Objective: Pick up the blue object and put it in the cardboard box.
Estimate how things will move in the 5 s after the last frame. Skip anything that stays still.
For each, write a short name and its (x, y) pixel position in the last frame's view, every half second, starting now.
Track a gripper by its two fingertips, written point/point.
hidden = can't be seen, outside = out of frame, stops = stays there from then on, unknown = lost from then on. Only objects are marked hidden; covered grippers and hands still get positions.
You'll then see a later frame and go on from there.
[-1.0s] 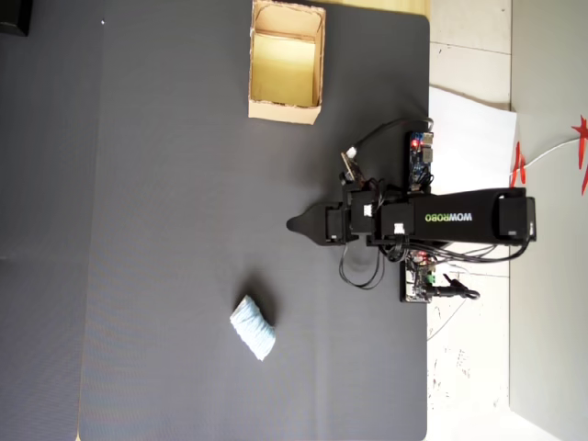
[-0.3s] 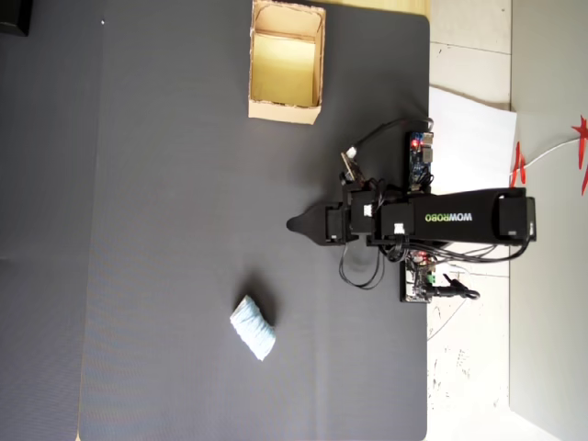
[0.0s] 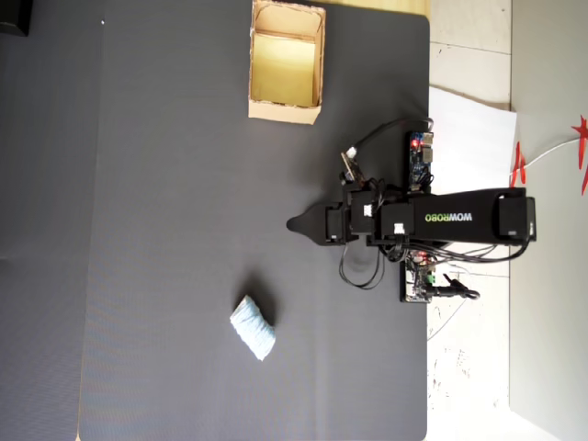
black robot gripper: (288, 224)/(290, 224) (288, 224)/(290, 224) (288, 224)/(290, 224) (288, 224)/(290, 224) (288, 226)/(291, 226) (289, 236)/(291, 235) (289, 245)/(292, 244) (289, 276)/(294, 267) (288, 312)/(296, 292) (283, 342)/(295, 313) (262, 346)/(279, 317)

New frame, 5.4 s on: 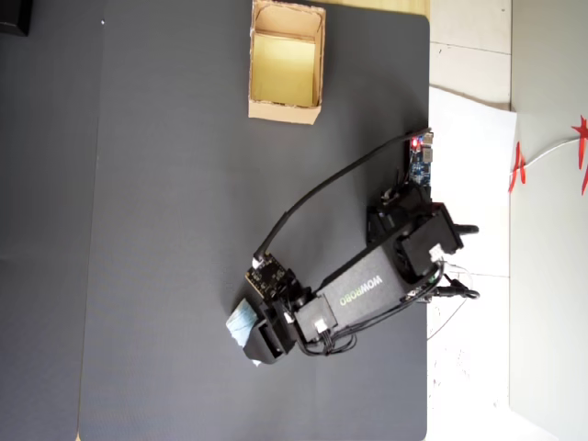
light blue cloth roll: (249, 332) (251, 330) (254, 324) (264, 294) (276, 249) (281, 170) (286, 90) (288, 58) (300, 51) stops
black robot gripper: (244, 349)/(266, 321) (246, 342)/(265, 323) (249, 338)/(267, 322) (257, 311)/(273, 296) (267, 266)/(278, 255) (271, 174)/(283, 181) (275, 82)/(287, 107) (278, 43)/(286, 73) (277, 27)/(283, 73) (269, 137)/(273, 148) (280, 205)/(283, 205)

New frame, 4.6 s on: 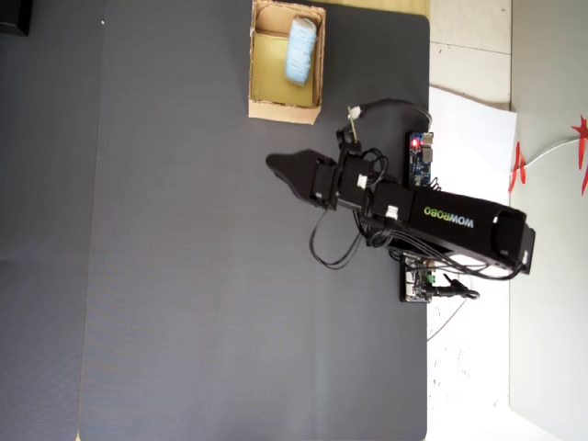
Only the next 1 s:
black robot gripper: (267, 159)/(271, 164) (283, 216)/(286, 216) (288, 226)/(290, 226)

